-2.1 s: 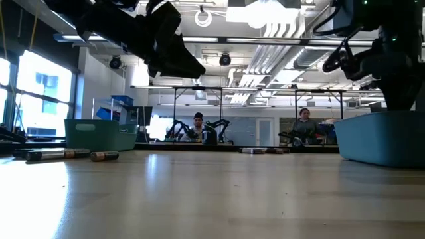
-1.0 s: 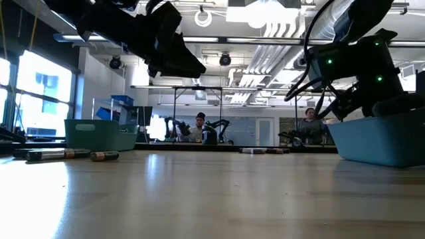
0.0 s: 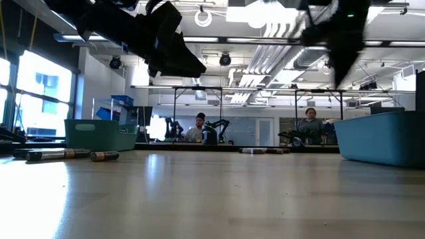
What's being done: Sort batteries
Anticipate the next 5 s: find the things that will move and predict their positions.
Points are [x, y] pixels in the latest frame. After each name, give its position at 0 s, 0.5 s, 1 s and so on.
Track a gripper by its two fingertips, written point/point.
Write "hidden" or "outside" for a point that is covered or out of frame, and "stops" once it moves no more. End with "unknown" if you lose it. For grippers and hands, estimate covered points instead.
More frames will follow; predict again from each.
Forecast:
silver and black battery: [248, 151] [248, 151] [247, 151] [239, 151] [231, 151] [220, 151] [209, 151] [210, 151] stops
silver and black battery: [250, 151] [250, 151] [250, 151] [248, 151] [246, 151] [243, 151] [240, 151] stops
black and copper battery: [258, 151] [258, 151] [259, 151] [260, 151] [262, 151] [266, 152] [270, 152] [275, 152] [280, 153] [286, 153] [291, 153]
robot's left gripper: [201, 75]/[206, 71] [202, 73]/[207, 69] [201, 77]/[205, 73] [201, 76]/[205, 72] [201, 76]/[205, 71] [201, 76]/[205, 71] [201, 75]/[206, 70] [201, 75]/[206, 70] [201, 75]/[205, 70] [194, 79]/[198, 75] [191, 80]/[195, 77]
robot's right gripper: [336, 91]/[336, 90] [242, 114]/[247, 115] [238, 137]/[244, 135] [242, 150]/[247, 149] [234, 150]/[239, 150] [209, 140]/[219, 141] [205, 150]/[216, 150] [213, 155]/[219, 154] [224, 157]/[225, 156] [211, 146]/[211, 146] [208, 140]/[209, 141]

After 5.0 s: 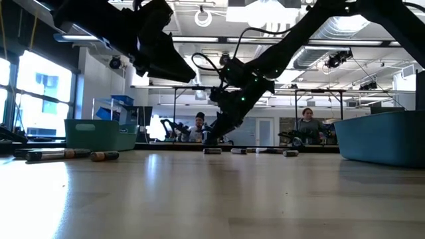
silver and black battery: [212, 151] [212, 151] [222, 149] [232, 146] hidden hidden hidden hidden hidden hidden hidden
robot's left gripper: [191, 80]/[195, 77] [191, 80]/[196, 77] [191, 80]/[196, 77] [191, 81]/[196, 77] [191, 79]/[195, 75] [198, 67]/[203, 62] [198, 67]/[203, 63] [198, 67]/[203, 63] [199, 69]/[203, 64] [206, 81]/[213, 78] [227, 120]/[228, 122]
robot's right gripper: [208, 140]/[209, 141] [213, 150]/[215, 147] [217, 155]/[217, 154] [236, 150]/[236, 150] [290, 119]/[290, 119] [397, 119]/[398, 119] [401, 145]/[403, 145] [390, 145]/[396, 142] [370, 105]/[376, 101] [290, 76]/[296, 74] [300, 71]/[304, 71]

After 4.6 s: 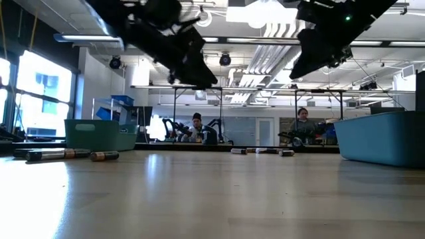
silver and black battery: [239, 151] [239, 151] [239, 151] [239, 151] [239, 151] [239, 151] [239, 151] [237, 151] [273, 127] [322, 95] hidden
robot's left gripper: [212, 88]/[217, 85] [230, 125]/[231, 127] [236, 139]/[236, 141] [226, 146]/[226, 146] [214, 137]/[217, 136] [200, 105]/[204, 101] [196, 92]/[200, 87] [196, 91]/[200, 85] [190, 98]/[194, 93] stops
robot's right gripper: [291, 78]/[296, 76] [301, 70]/[305, 70] [301, 91]/[305, 89] [290, 94]/[297, 93] [250, 107]/[255, 105] [238, 117]/[245, 118] [234, 148]/[244, 146] [244, 154]/[247, 154] [253, 147]/[253, 147] [371, 87]/[371, 87] outside

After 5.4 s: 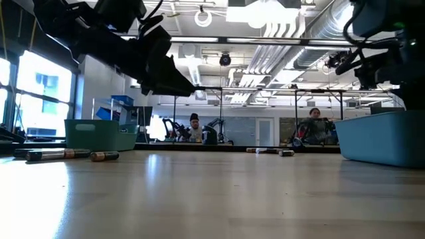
black and copper battery: [286, 153] [286, 153] [286, 153] [286, 153] [286, 153] [277, 143] [231, 93] [184, 43] hidden hidden hidden
robot's left gripper: [191, 94]/[195, 91] [192, 92]/[196, 89] [192, 92]/[196, 89] [197, 81]/[201, 76] [196, 84]/[200, 79] [195, 85]/[200, 80] [189, 90]/[195, 88] [156, 78]/[162, 79] [167, 30]/[167, 25] [171, 8]/[172, 1] [165, 13]/[165, 11]
robot's right gripper: [423, 133]/[424, 132] [408, 149]/[410, 149] [402, 138]/[408, 135] [314, 90]/[318, 90] [281, 127]/[281, 126] [291, 156]/[285, 152] [232, 149]/[232, 149] [159, 65]/[159, 66] outside outside outside

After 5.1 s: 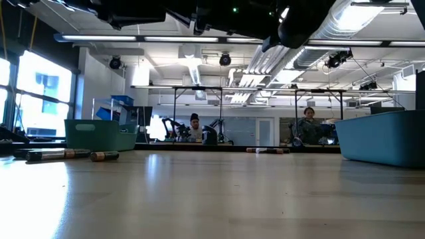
black and copper battery: hidden [143, 43] [126, 88] hidden hidden hidden hidden hidden hidden hidden hidden
silver and black battery: [266, 151] [266, 151] [266, 151] [266, 151] [266, 151] [266, 151] [266, 151] [266, 151] [266, 151] [266, 151] [263, 140]
robot's left gripper: [165, 15]/[165, 13] [154, 57]/[155, 57] [122, 99]/[124, 99] [97, 127]/[99, 128] [102, 142]/[104, 142] [104, 147]/[106, 149] [105, 140]/[109, 143] [127, 96]/[133, 97] [169, 56]/[173, 52] [185, 42]/[186, 33] [183, 45]/[186, 36]
robot's right gripper: outside [158, 22]/[162, 30] [196, 56]/[198, 61] [221, 88]/[225, 85] [220, 87]/[224, 85] [219, 86]/[222, 84] [248, 106]/[250, 101] [290, 127]/[289, 120] [252, 128]/[253, 126] [259, 146]/[257, 143] [263, 157]/[262, 156]

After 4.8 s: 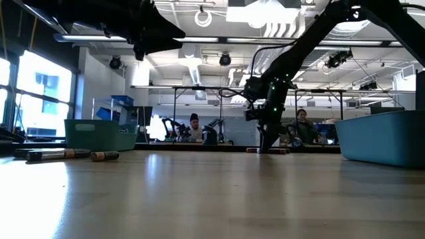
silver and black battery: [266, 151] [258, 123] [251, 95] hidden hidden hidden hidden hidden hidden hidden hidden
black and copper battery: [277, 151] [281, 152] [285, 153] [291, 155] [298, 156] [303, 157] [307, 158] [309, 159] [310, 159] [286, 155] [245, 66]
robot's left gripper: [183, 45]/[186, 36] [184, 52]/[187, 45] [183, 50]/[187, 42] [184, 45]/[187, 38] [186, 42]/[188, 34] [186, 42]/[188, 34] [186, 42]/[188, 34] [185, 42]/[188, 33] [185, 42]/[188, 33] [184, 47]/[188, 38] [186, 41]/[189, 33]
robot's right gripper: [264, 155]/[262, 153] [240, 155]/[240, 155] [246, 97]/[245, 97] [371, 105]/[372, 106] [399, 147]/[401, 147] [404, 157]/[409, 156] [365, 106]/[370, 106] [303, 99]/[301, 102] [307, 160]/[301, 156] [292, 164]/[291, 164] [214, 62]/[214, 62]

